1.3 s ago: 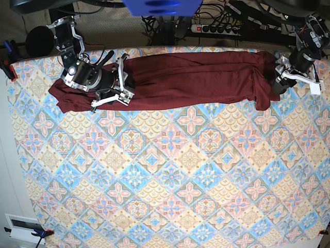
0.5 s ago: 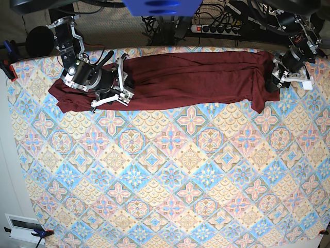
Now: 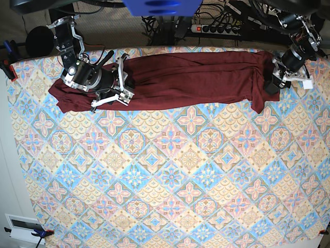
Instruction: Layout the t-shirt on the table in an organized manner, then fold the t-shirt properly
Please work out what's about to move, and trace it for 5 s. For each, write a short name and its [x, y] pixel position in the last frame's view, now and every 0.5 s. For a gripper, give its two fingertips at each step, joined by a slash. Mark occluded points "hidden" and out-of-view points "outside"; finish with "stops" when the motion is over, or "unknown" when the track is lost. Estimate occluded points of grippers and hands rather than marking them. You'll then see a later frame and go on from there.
robot's left gripper: [270, 86]/[268, 93] [280, 85]/[277, 92] [272, 87]/[270, 94] [266, 95]/[265, 102] [260, 100]/[260, 101] [281, 80]/[281, 80] [277, 86]/[276, 88] [287, 82]/[284, 87] [301, 80]/[296, 87] [278, 82]/[270, 87] [259, 82]/[251, 86]

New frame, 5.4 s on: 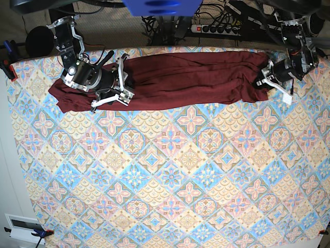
maroon t-shirt: [166, 82] [173, 83] [180, 84] [181, 85] [173, 84] [170, 85] stops
robot's left gripper: [250, 83]/[248, 84] [283, 92]/[281, 93] [295, 106]/[293, 107] [259, 96]/[257, 96] [234, 96]/[233, 97] [215, 102]/[214, 102] [216, 99]/[214, 100] [220, 98]/[214, 101] [242, 95]/[236, 98] [201, 87]/[196, 88] [180, 89]/[176, 88]
robot's right gripper: [128, 88]/[124, 94] [128, 88]/[124, 94] [128, 88]/[124, 95] [120, 97]/[115, 102] [112, 102]/[106, 107] [113, 102]/[107, 107] [110, 104]/[104, 109] stops

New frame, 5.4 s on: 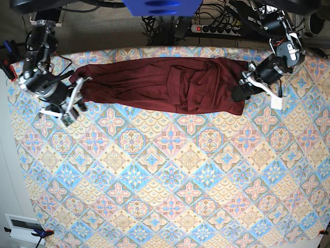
maroon t-shirt: [166, 84] [166, 84] [166, 84] [167, 84] [167, 86] [162, 96] [155, 101] [161, 100] [169, 98] [172, 97] [171, 97]
robot's left gripper: [236, 100]/[232, 101] [236, 96]/[232, 98] [236, 96]/[232, 97] [235, 96]/[232, 97] [236, 96]/[233, 98] [236, 97]/[233, 98] [234, 94]/[231, 96] [212, 94]/[212, 94] [199, 98]/[199, 98] stops
robot's right gripper: [85, 106]/[79, 110] [83, 93]/[71, 99] [88, 82]/[77, 85] [103, 83]/[91, 86] [103, 82]/[102, 82] [83, 105]/[81, 105] [77, 129]/[76, 129] [130, 130]/[128, 131] [168, 110]/[167, 111] [191, 101]/[187, 106] [195, 104]/[191, 110]

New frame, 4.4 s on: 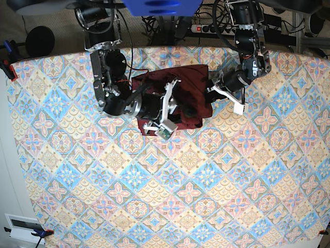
robot's left gripper: [198, 98]/[198, 98] [198, 99]/[198, 99] [201, 99]/[201, 99] [202, 100]/[202, 100] [202, 100]/[202, 100] [202, 100]/[202, 100] [207, 101]/[206, 101] [230, 108]/[229, 109] [239, 91]/[233, 93] [221, 96]/[212, 92] [209, 93]/[201, 89]
robot's right gripper: [191, 109]/[189, 113] [195, 102]/[191, 109] [165, 116]/[160, 122] [171, 92]/[165, 103] [167, 87]/[160, 97] [176, 84]/[176, 85] [197, 66]/[197, 68] [197, 66]/[196, 70] [193, 66]/[193, 70] [193, 67]/[192, 71] [193, 71]/[192, 76]

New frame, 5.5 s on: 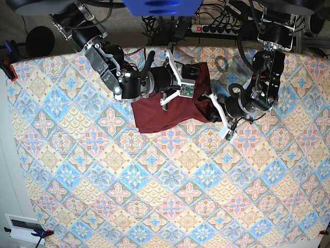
maroon t-shirt: [171, 97] [173, 100] [172, 99] [173, 99] [174, 99] [174, 99] [175, 97] [177, 96] [178, 94] stops
robot's left gripper: [207, 119]/[206, 118] [210, 135]/[210, 135] [208, 118]/[208, 118] [214, 120]/[208, 114] [241, 124]/[226, 120] [228, 95]/[215, 93] [204, 86]/[194, 84] [199, 73]/[197, 72] [200, 70]/[198, 69] [217, 67]/[207, 64] [199, 57]/[196, 56]
robot's right gripper: [193, 70]/[192, 75] [195, 62]/[195, 67] [193, 58]/[192, 63] [187, 70]/[187, 74] [185, 70]/[184, 74] [161, 92]/[160, 96] [159, 93]/[158, 98] [160, 94]/[158, 98] [153, 105]/[151, 109] [157, 109]/[156, 112] [153, 127]/[152, 129]

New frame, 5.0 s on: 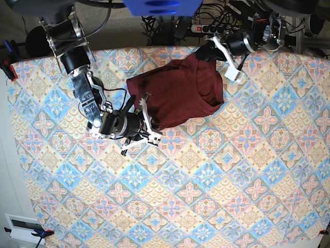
maroon t-shirt: [177, 92] [176, 93] [174, 93] [168, 99] [163, 105] [162, 110] [165, 111] [166, 111] [167, 111] [159, 112] [142, 116]
robot's left gripper: [199, 57]/[196, 56] [179, 57]/[178, 57] [185, 67]/[184, 67] [185, 85]/[184, 85] [181, 114]/[180, 114] [186, 130]/[186, 129] [228, 117]/[227, 117] [238, 107]/[238, 107] [238, 108]/[237, 108] [237, 112]/[236, 112] [235, 113]/[234, 113]
robot's right gripper: [153, 127]/[152, 129] [164, 137]/[164, 137] [158, 125]/[158, 125] [130, 115]/[130, 115] [120, 100]/[120, 100] [114, 103]/[114, 104] [162, 106]/[162, 106] [191, 113]/[191, 113] [196, 111]/[196, 111] [191, 106]/[190, 106] [157, 117]/[157, 117]

